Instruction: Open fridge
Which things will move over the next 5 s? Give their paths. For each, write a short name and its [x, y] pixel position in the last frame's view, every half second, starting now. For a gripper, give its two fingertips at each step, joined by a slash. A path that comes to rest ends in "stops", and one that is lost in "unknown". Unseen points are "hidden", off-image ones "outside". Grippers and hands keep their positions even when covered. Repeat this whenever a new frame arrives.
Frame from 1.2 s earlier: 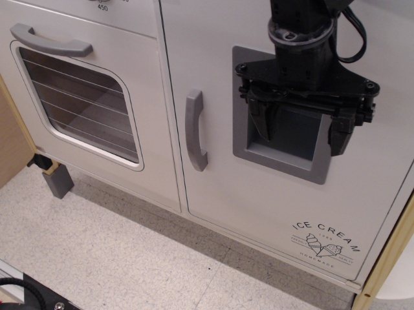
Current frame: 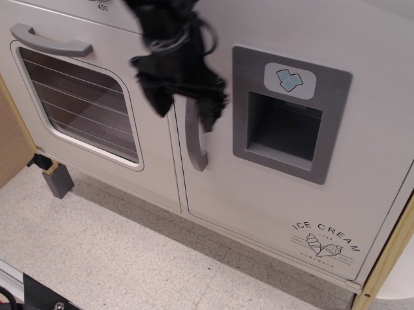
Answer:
white toy fridge door: [285, 121] [285, 121] [285, 121] [285, 121] [285, 121] [284, 123] [276, 133] [273, 139] [273, 139] [274, 136] [276, 134]
black robot gripper: [162, 117]/[207, 132] [163, 124]/[208, 140] [164, 132]/[209, 149] [171, 131]/[205, 144] [178, 131]/[201, 138] [180, 132]/[197, 138] [166, 146]/[185, 154] [131, 146]/[159, 160] [96, 125]/[134, 140] [78, 85]/[123, 92] [60, 46]/[113, 44]

